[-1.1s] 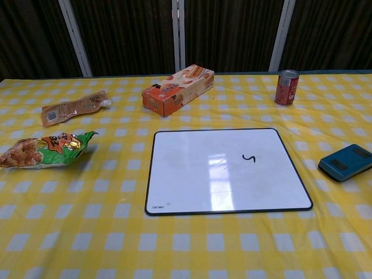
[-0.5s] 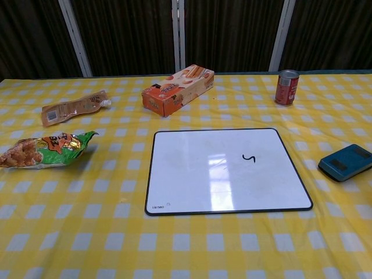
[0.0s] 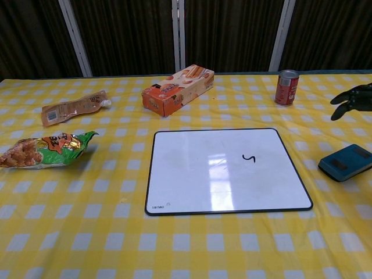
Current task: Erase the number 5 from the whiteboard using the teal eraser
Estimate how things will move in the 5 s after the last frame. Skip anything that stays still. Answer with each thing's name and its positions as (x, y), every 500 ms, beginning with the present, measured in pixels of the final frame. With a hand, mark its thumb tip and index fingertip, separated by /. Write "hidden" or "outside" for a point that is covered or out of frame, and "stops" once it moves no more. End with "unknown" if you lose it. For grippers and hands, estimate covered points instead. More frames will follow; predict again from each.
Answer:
teal eraser: (347, 163) (347, 163) (347, 163) (347, 163) (348, 163) (336, 159) (295, 151) (256, 154) (227, 165) (243, 158) (234, 168)
five-fingered robot hand: (371, 156)/(332, 119) (353, 164)/(320, 136) (358, 173)/(323, 142) (360, 176)/(328, 148) (358, 178)/(332, 154) (343, 172)/(324, 150) (303, 164)/(286, 141) (265, 167)/(247, 144) (236, 176)/(216, 156) (251, 169)/(231, 149) (242, 179)/(222, 158)

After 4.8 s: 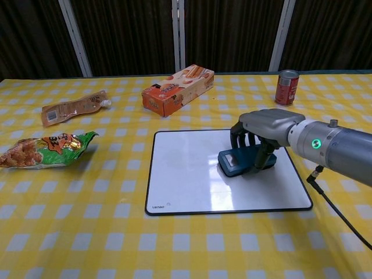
teal eraser: (247, 160) (214, 181) (245, 156) (259, 156) (246, 165) (274, 148) (250, 159) (247, 153) (269, 145) (262, 155) (318, 133)
five-fingered robot hand: (256, 170)/(235, 151) (223, 194)/(201, 170) (251, 168)/(234, 147) (264, 168)/(247, 147) (254, 178)/(233, 156) (277, 160)/(262, 139) (255, 173)/(237, 150) (251, 167)/(235, 144) (272, 158)/(257, 136) (268, 170)/(249, 146) (318, 148)/(304, 123)

